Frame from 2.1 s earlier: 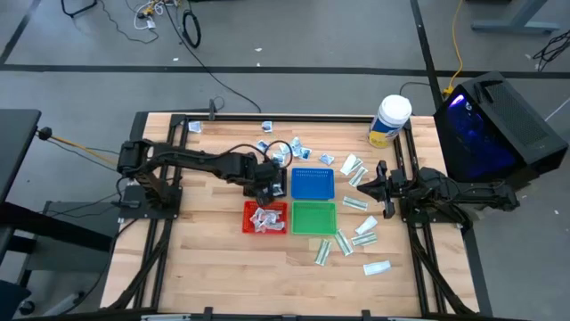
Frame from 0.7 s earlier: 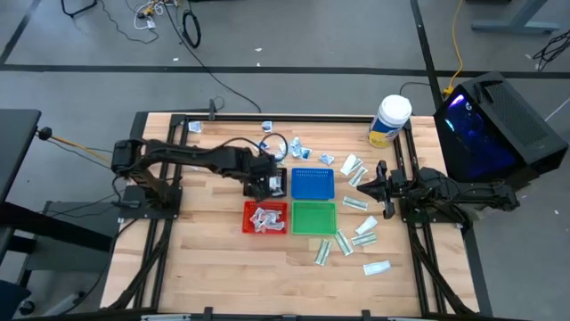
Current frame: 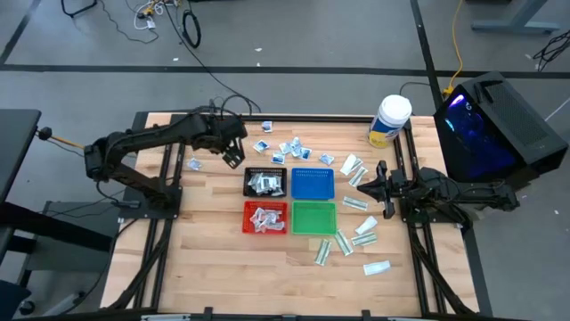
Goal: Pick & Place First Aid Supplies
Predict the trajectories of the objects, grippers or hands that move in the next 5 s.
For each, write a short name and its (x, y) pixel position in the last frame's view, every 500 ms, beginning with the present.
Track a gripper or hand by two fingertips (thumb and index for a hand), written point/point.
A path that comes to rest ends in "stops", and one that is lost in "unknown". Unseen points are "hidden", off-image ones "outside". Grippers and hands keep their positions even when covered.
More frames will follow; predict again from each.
robot's left gripper: (222, 142)/(233, 153) (214, 136)/(229, 151) (205, 138)/(220, 152) (201, 144)/(217, 157) (191, 158)/(207, 170) (188, 161)/(204, 170) (189, 162)/(206, 171) (194, 164)/(210, 174) (193, 161)/(207, 174) (196, 149)/(199, 168) (204, 155)/(197, 172)

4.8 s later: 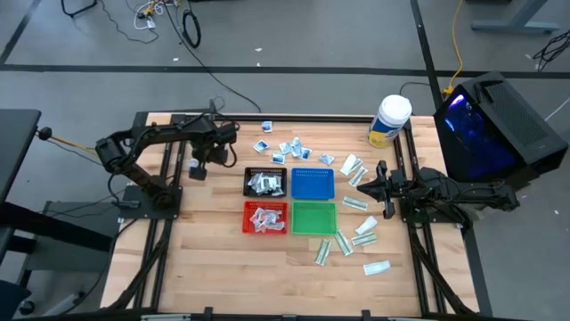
robot's left gripper: (203, 154)/(198, 172) (199, 154)/(191, 172) (198, 153)/(191, 171) (198, 155)/(191, 173) (199, 158)/(191, 175) (200, 162)/(193, 177) (199, 166)/(195, 175) (198, 168)/(196, 173) (198, 172)/(198, 172) (204, 167)/(204, 168) (233, 160)/(233, 160)

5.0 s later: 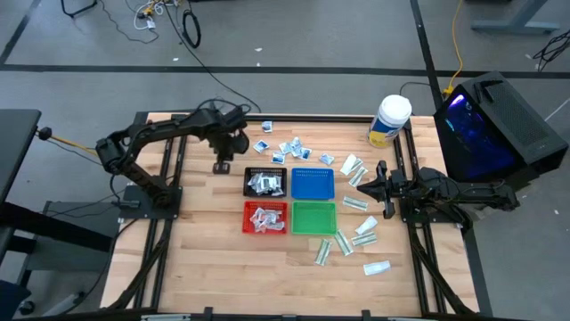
small white and blue packet: hidden (255, 171) (262, 177) (263, 180) stops
hand on the left: outside outside outside outside outside (192, 319)/(183, 312) (180, 316)/(173, 300) (171, 310)/(164, 287) (167, 306)/(159, 285) (164, 305)/(152, 290) (164, 305)/(152, 291)
robot's left gripper: (233, 160)/(233, 160) (262, 168)/(262, 168) (271, 174)/(271, 174) (272, 168)/(271, 171) (271, 153)/(268, 166) (246, 128)/(249, 139) (218, 110)/(225, 120) (209, 117)/(214, 127) (207, 117)/(210, 128) (193, 116)/(198, 126) (196, 117)/(196, 117)

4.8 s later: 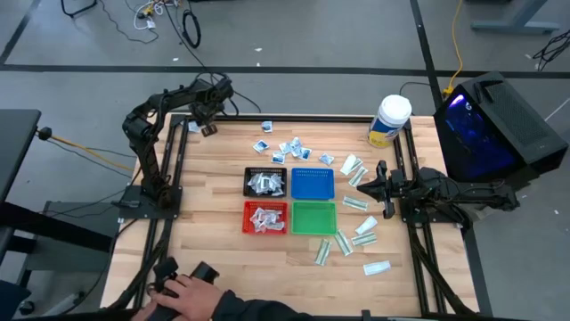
small white and blue packet: (194, 127) (194, 127) (194, 127) (198, 126) (203, 125) (209, 124) hidden hidden hidden hidden hidden
hand on the left: (163, 305)/(151, 291) (165, 304)/(154, 290) (167, 303)/(157, 290) (171, 302)/(162, 289) (176, 301)/(169, 287) (182, 301)/(176, 285) (189, 306)/(183, 292) (196, 310)/(190, 298) (197, 307)/(192, 291) (197, 303)/(195, 283) (196, 300)/(195, 278)
hand on the right: (174, 318)/(151, 295) (175, 315)/(156, 290) (177, 312)/(161, 285) (179, 312)/(166, 284) (183, 312)/(170, 285) (186, 313)/(175, 286) (196, 317)/(182, 295) (204, 319)/(187, 303) (197, 319)/(181, 303) (191, 319)/(176, 303) (188, 319)/(173, 302)
robot's left gripper: (195, 116)/(197, 121) (194, 116)/(194, 116) (196, 124)/(196, 125) (198, 130)/(198, 130) (201, 131)/(201, 131) (216, 128)/(217, 128) (225, 133)/(225, 133) (234, 138)/(235, 138) (236, 123)/(238, 126) (237, 117)/(238, 134) (236, 116)/(238, 134)

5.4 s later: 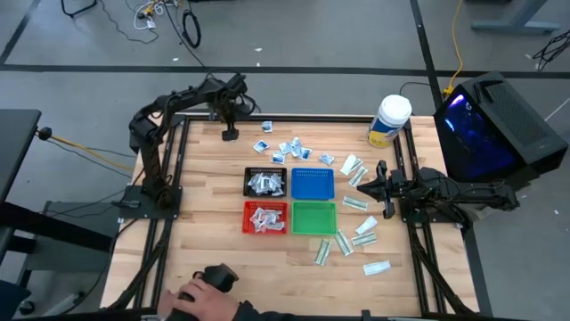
small white and blue packet: hidden hidden hidden hidden hidden hidden hidden hidden (256, 147) (263, 167) (262, 172)
hand on the left: (188, 300)/(193, 279) (184, 299)/(189, 282) (184, 299)/(188, 282) (185, 299)/(188, 282) (186, 301)/(190, 284) (187, 303)/(191, 286) (190, 304)/(194, 285) (208, 313)/(206, 298) outside outside outside
robot's left gripper: (236, 122)/(236, 138) (234, 124)/(233, 140) (233, 124)/(232, 140) (232, 128)/(231, 143) (232, 130)/(231, 144) (232, 133)/(231, 143) (233, 129)/(232, 139) (243, 124)/(242, 135) (259, 140)/(257, 152) (267, 159)/(265, 171) (262, 175)/(261, 187)

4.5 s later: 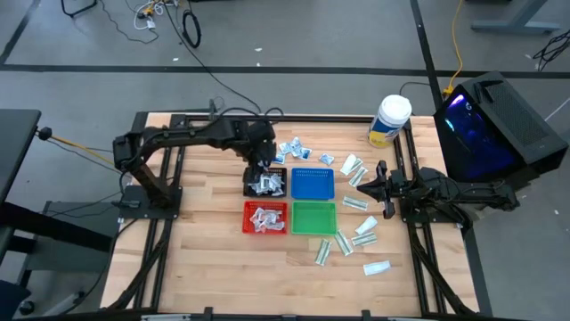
small white and blue packet: (263, 167) (262, 172) (261, 177) (260, 180) (259, 180) stops
robot's left gripper: (267, 159)/(265, 171) (262, 175)/(261, 187) (257, 175)/(256, 187) (259, 169)/(259, 188) (263, 173)/(264, 191) (265, 172)/(265, 182) (253, 175)/(253, 180) (251, 173)/(252, 178) (252, 162)/(253, 168) (252, 144)/(252, 161) (253, 139)/(256, 157)

